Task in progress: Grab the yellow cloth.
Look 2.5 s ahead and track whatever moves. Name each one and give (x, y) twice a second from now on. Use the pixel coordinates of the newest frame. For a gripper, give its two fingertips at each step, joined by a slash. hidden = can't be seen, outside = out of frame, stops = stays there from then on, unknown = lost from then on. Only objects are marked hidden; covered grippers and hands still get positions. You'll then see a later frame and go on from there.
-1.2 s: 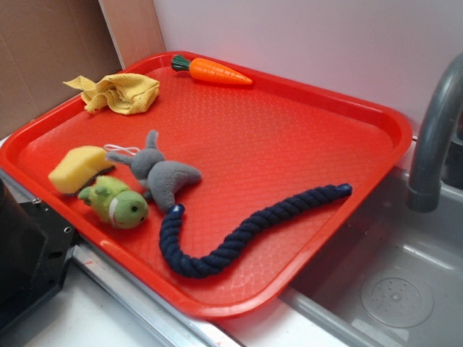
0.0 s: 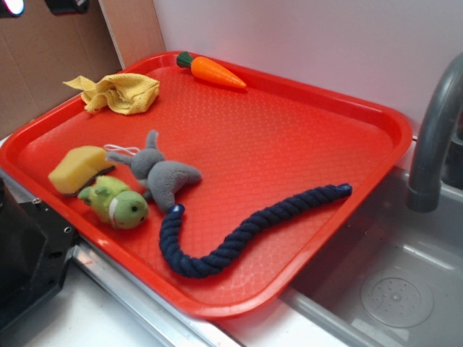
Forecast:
yellow cloth: (118, 93) (118, 93) (118, 94) (119, 95) (105, 52) (105, 9)
robot gripper: (20, 16)/(55, 13) (56, 50)/(95, 47) (84, 78)/(122, 75) (103, 97)/(129, 94) (96, 48)/(114, 48) outside

